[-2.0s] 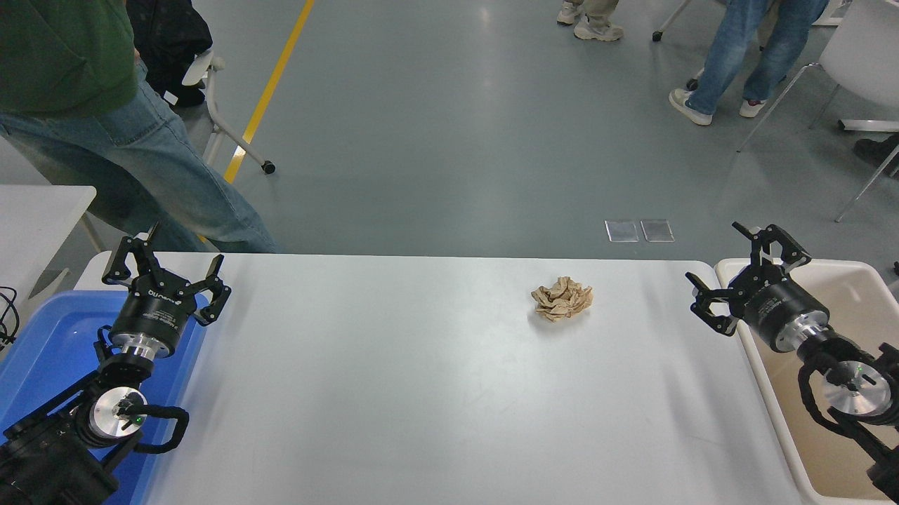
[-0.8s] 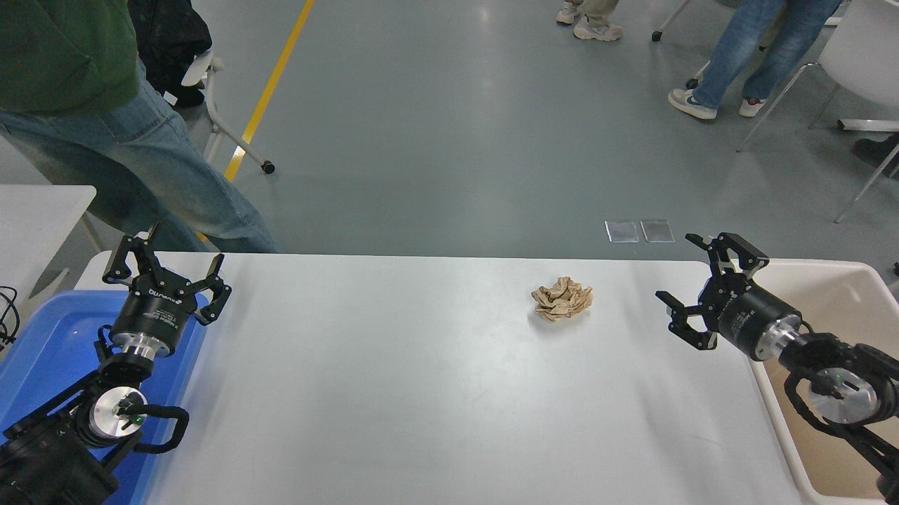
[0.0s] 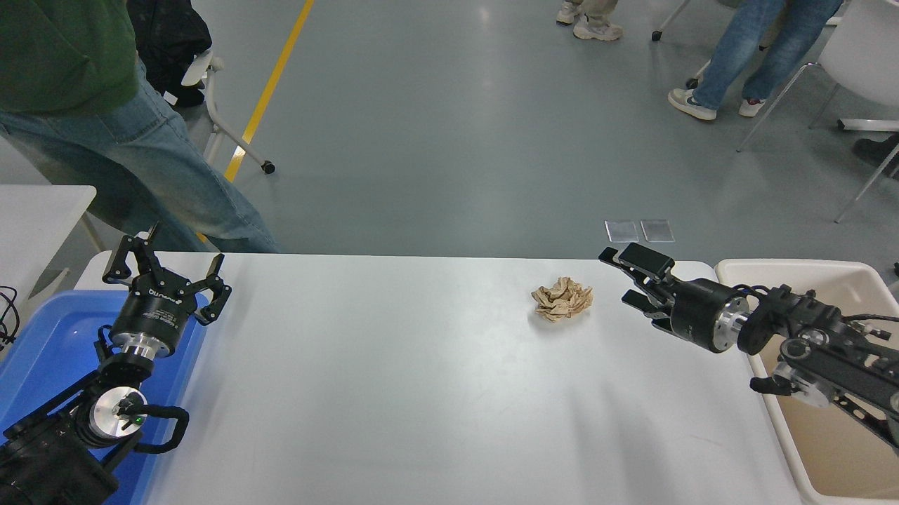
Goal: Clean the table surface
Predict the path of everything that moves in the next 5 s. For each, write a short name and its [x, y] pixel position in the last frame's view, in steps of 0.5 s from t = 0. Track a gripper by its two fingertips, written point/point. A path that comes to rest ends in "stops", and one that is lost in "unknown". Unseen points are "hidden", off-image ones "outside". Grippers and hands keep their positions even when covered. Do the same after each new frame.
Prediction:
robot's right gripper: [597, 250]/[618, 287] [578, 256]/[612, 277] [550, 259]/[588, 273] [539, 267]/[580, 277] [584, 264]/[630, 272] [565, 269]/[609, 279] [547, 281]/[589, 293] [536, 265]/[578, 278] [526, 289]/[569, 299] [532, 304]/[576, 310] [540, 304]/[576, 310]

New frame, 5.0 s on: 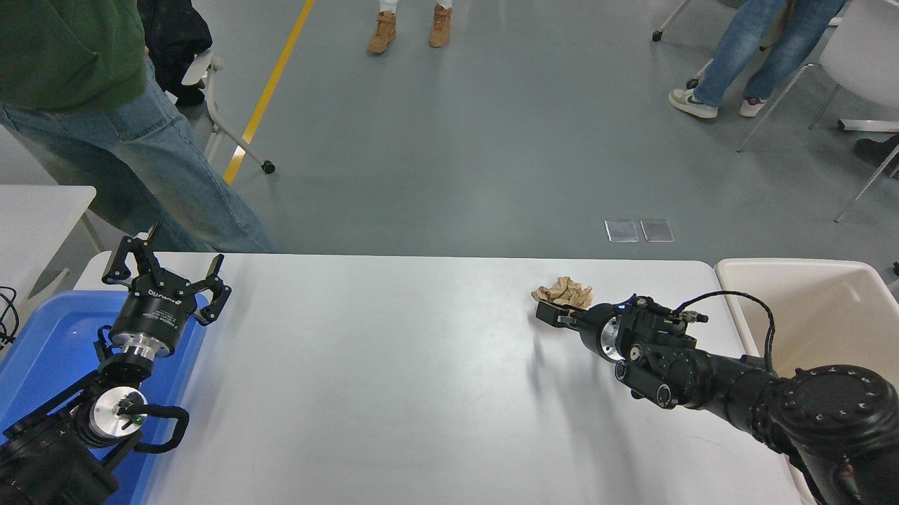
crumpled brown paper ball: [562, 299] [563, 298] [567, 294] [570, 294] [558, 303] [533, 321] [560, 316] [556, 325] stops
robot's right gripper: [539, 304]/[576, 310] [542, 305]/[569, 309] [555, 307]/[555, 307] [554, 313]/[554, 313] [528, 319]/[528, 319] [522, 320]/[522, 320] [534, 310]/[573, 322] [531, 283]/[573, 293] [512, 294]/[555, 299] [510, 303]/[553, 300] [555, 292]/[600, 289]

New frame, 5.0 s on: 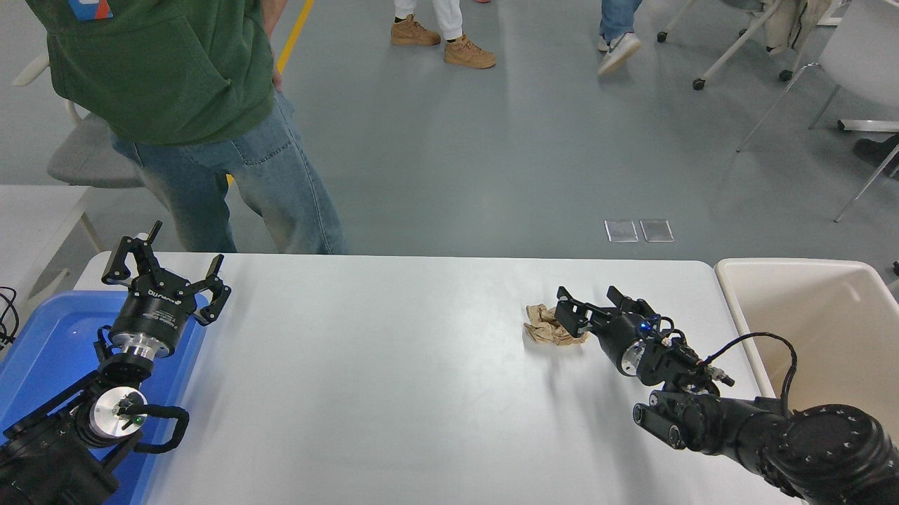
crumpled brown paper ball: [556, 325] [556, 324] [558, 323] [558, 323] [555, 322] [541, 317] [507, 296] [553, 275] [614, 267] [725, 246] [821, 259]
robot's right gripper: [554, 292]/[600, 289] [546, 308]/[590, 304] [546, 320]/[589, 316] [546, 323]/[588, 322] [557, 323]/[563, 323] [549, 331]/[549, 331] [508, 307]/[508, 307] [557, 287]/[557, 287] [628, 279]/[628, 279] [730, 261]/[730, 261] [859, 274]/[859, 274]

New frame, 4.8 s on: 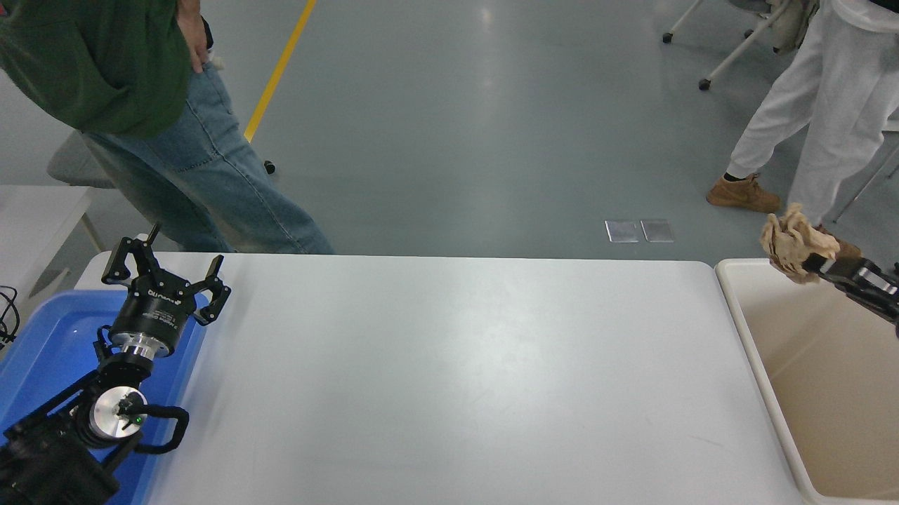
crumpled brown paper ball: [798, 244] [861, 283] [881, 322] [872, 349] [837, 394] hidden hidden hidden hidden hidden hidden
robot's right gripper: [811, 260]/[811, 260] [894, 303]/[894, 303] [896, 334]/[896, 334] [881, 362]/[881, 362] [866, 348]/outside [884, 347]/outside outside outside [850, 193]/[794, 238] [734, 200]/[680, 238] unknown

